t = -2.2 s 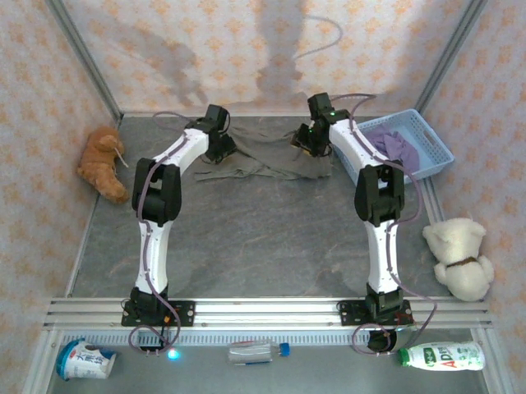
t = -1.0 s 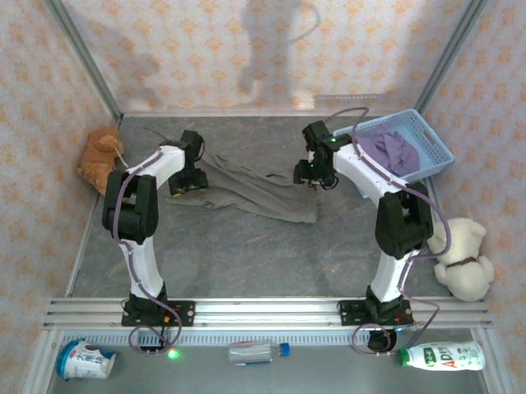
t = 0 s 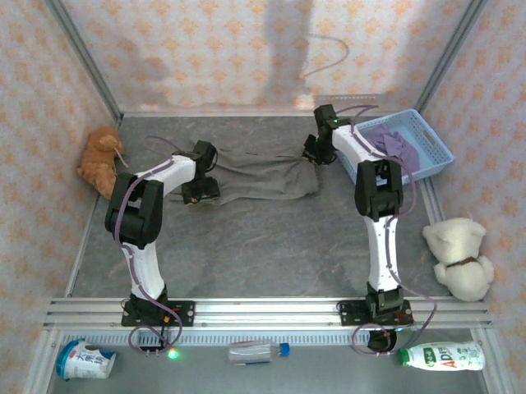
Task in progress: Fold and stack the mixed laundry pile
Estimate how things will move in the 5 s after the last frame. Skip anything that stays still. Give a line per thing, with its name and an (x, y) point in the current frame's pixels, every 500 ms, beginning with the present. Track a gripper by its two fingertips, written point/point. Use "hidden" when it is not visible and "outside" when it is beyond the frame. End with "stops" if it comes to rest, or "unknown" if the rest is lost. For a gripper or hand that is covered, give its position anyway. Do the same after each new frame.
grey shirt: (241, 175) (243, 176) (248, 183) (251, 202) (251, 201) (249, 200) (250, 201) (251, 198) stops
robot's left gripper: (193, 201)/(211, 197) (196, 177)/(218, 172) (216, 190)/(235, 184) (202, 188)/(224, 186) (195, 195)/(217, 194) (195, 197)/(215, 196) (225, 165)/(240, 160) (211, 187)/(228, 182) (209, 172)/(228, 167) (216, 177)/(234, 171) (212, 187)/(230, 181)
robot's right gripper: (307, 157)/(311, 160) (311, 147)/(319, 151) (299, 173)/(306, 175) (293, 207)/(306, 210) (299, 199)/(313, 200) (309, 203)/(319, 203) (287, 202)/(296, 203) (303, 196)/(312, 199) (306, 175)/(332, 183) (314, 200)/(337, 216) (320, 207)/(327, 211)

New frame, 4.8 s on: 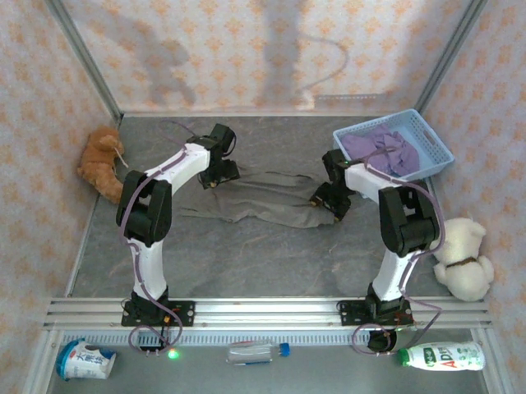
grey shirt: (252, 195) (256, 193) (263, 192) (266, 194) (268, 195) (265, 196) (263, 197) (258, 198) stops
robot's left gripper: (213, 184)/(232, 178) (213, 188)/(231, 183) (269, 185)/(269, 185) (288, 194)/(288, 194) (296, 193)/(296, 193) (229, 180)/(229, 180) (223, 211)/(223, 211) (226, 209)/(226, 209) (204, 213)/(208, 211) (187, 208)/(205, 198) (221, 204)/(238, 197)
robot's right gripper: (316, 205)/(332, 216) (322, 194)/(323, 194) (334, 175)/(335, 175) (327, 171)/(328, 171) (315, 160)/(316, 160) (324, 166)/(325, 166) (302, 164)/(304, 163) (261, 179)/(263, 179) (234, 182)/(251, 182) (249, 165)/(266, 167) (285, 168)/(302, 172)

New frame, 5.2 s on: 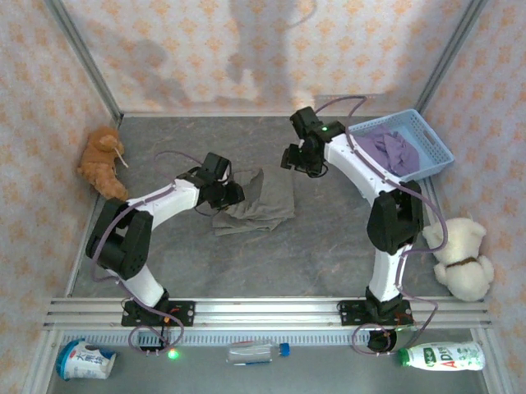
grey shirt: (256, 199) (245, 206) (238, 209) (243, 209) (254, 206) (265, 200) (266, 199) (268, 198) stops
robot's left gripper: (235, 200)/(241, 198) (209, 208)/(223, 201) (210, 192)/(216, 189) (213, 225)/(218, 223) (225, 192)/(233, 191) (228, 174)/(248, 170) (221, 209)/(230, 207) (224, 214)/(231, 212) (218, 212)/(234, 208) (230, 189)/(247, 184) (256, 177)/(257, 177)
robot's right gripper: (287, 167)/(304, 171) (289, 165)/(304, 170) (272, 166)/(275, 167) (261, 183)/(264, 184) (280, 206)/(283, 207) (280, 174)/(292, 178) (279, 173)/(294, 177) (293, 169)/(293, 169) (298, 171)/(310, 175) (303, 172)/(316, 176) (299, 178)/(310, 183)

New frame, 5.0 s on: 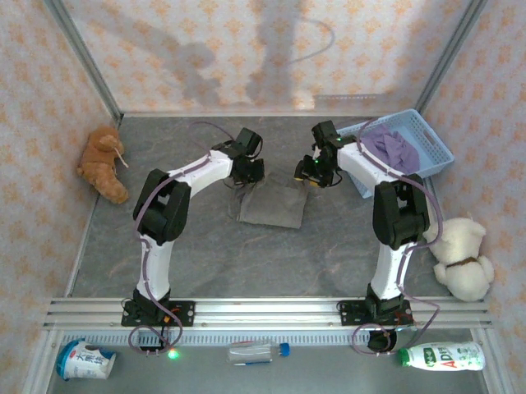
grey shirt: (270, 197) (257, 194) (255, 194) (255, 196) (250, 190) (243, 183) (216, 165) (184, 146) (181, 144) (177, 141) (177, 141)
purple shirt: (381, 153) (381, 153) (381, 153) (381, 153) (381, 153) (381, 153) (381, 153) (381, 151) (379, 144) (377, 136) (346, 73)
robot's left gripper: (257, 177)/(257, 177) (229, 171)/(243, 167) (233, 169)/(245, 165) (230, 199)/(245, 195) (240, 191)/(268, 184) (249, 206)/(276, 200) (192, 175)/(218, 172) (165, 164)/(189, 159) (173, 165)/(195, 153) (185, 145)/(210, 131) (201, 144)/(226, 130)
robot's right gripper: (299, 178)/(310, 183) (296, 177)/(307, 181) (285, 170)/(290, 171) (274, 182)/(281, 186) (290, 154)/(316, 163) (312, 162)/(339, 172) (317, 157)/(344, 166) (344, 134)/(370, 146) (357, 144)/(378, 158) (372, 129)/(373, 130) (363, 36)/(363, 36)

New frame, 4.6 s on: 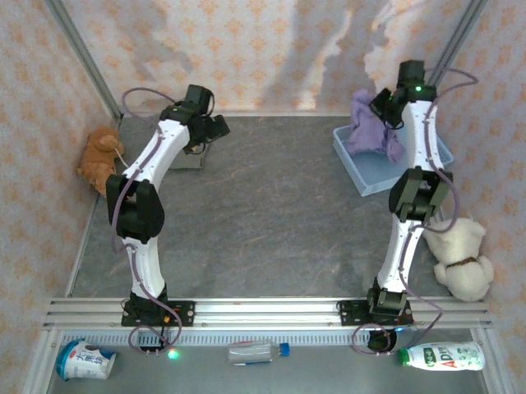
purple shirt: (373, 129) (339, 59) (280, 176) (280, 176) (276, 174) (271, 171) (266, 167) (226, 180) (207, 189) (206, 188) (236, 145)
robot's left gripper: (194, 144)/(219, 131) (201, 144)/(225, 130) (198, 156)/(224, 143) (239, 185)/(263, 182) (250, 198)/(258, 198) (218, 149)/(218, 149) (206, 90)/(206, 90) (185, 93)/(185, 93) (194, 137)/(194, 137) (177, 143)/(177, 143) (139, 130)/(139, 130)
robot's right gripper: (374, 113)/(375, 113) (348, 40)/(349, 40) (291, 154)/(303, 162) (296, 175)/(309, 181) (289, 183)/(289, 183) (321, 130)/(321, 130) (339, 87)/(339, 87) (320, 121)/(327, 124) (257, 197)/(269, 197) (248, 205)/(249, 205) (295, 85)/(295, 85)

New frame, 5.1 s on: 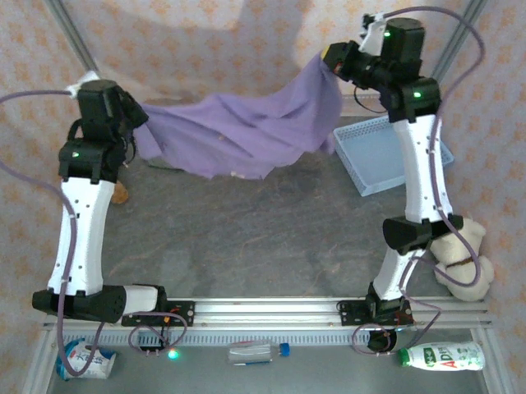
purple shirt: (250, 126) (255, 129) (255, 158) (249, 187) stops
robot's left gripper: (124, 106)/(124, 106) (107, 59)/(107, 59) (170, 102)/(186, 93) (170, 141)/(196, 128) (206, 217)/(220, 213) (210, 219)/(220, 217) (215, 218)/(215, 218) (220, 195)/(220, 195) (215, 212)/(218, 211) (217, 214)/(217, 214) (223, 168)/(223, 168)
robot's right gripper: (321, 55)/(322, 55) (364, 56)/(364, 56) (326, 121)/(338, 129) (305, 151)/(321, 157) (300, 189)/(315, 193) stops

